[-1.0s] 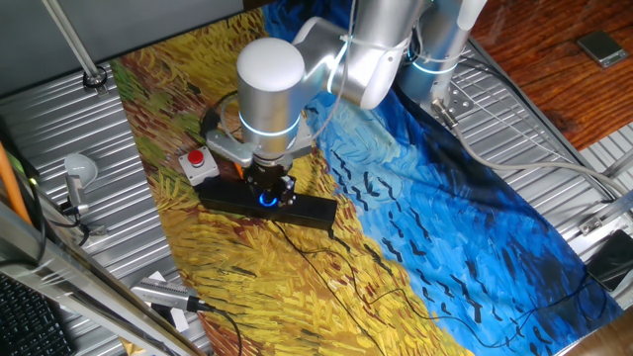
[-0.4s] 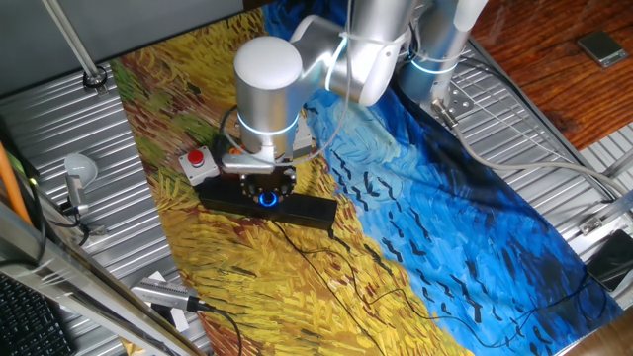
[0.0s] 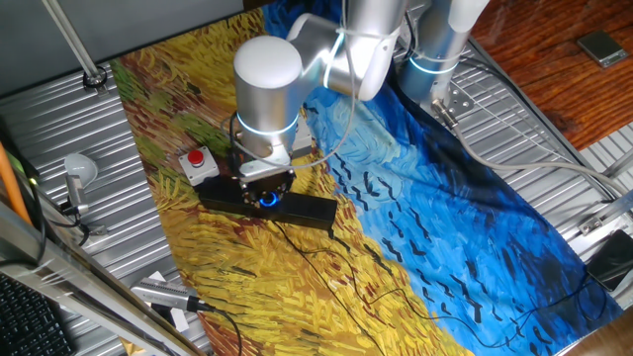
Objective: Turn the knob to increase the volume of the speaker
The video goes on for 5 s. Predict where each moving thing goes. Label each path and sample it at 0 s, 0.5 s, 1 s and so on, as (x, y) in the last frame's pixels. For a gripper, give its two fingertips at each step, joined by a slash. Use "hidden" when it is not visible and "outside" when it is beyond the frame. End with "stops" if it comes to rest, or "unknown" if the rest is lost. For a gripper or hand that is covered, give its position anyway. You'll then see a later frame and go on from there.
gripper: (275, 199)/(260, 204) (274, 196)/(259, 204) (274, 196)/(259, 202) (271, 198)/(261, 200) (271, 200)/(261, 198) (270, 202)/(261, 196) (269, 203)/(262, 196) (278, 204)/(258, 186) stops

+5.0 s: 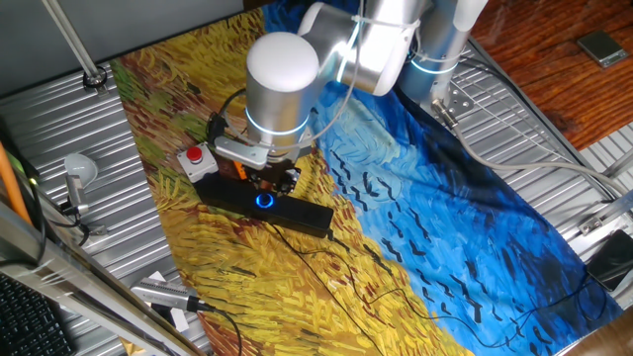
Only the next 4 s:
gripper: (283, 194)/(256, 184) (285, 194)/(254, 183) (262, 168)/(251, 165) (255, 169)/(255, 169) (255, 169)/(255, 169) (250, 149)/(250, 149) (238, 130)/(238, 130) (236, 128)/(236, 128) (228, 118)/(228, 118)

